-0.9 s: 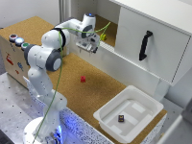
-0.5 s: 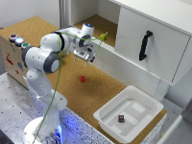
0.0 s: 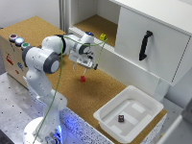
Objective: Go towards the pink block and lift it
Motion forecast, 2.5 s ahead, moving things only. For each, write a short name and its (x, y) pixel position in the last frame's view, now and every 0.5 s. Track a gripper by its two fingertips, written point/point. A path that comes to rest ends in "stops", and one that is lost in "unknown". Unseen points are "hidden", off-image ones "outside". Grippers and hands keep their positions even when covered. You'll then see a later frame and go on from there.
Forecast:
gripper: (86, 69)/(76, 66) (87, 72)/(77, 70) (90, 74)/(80, 72) (91, 74)/(81, 73) (90, 76)/(79, 75) (89, 76)/(79, 75)

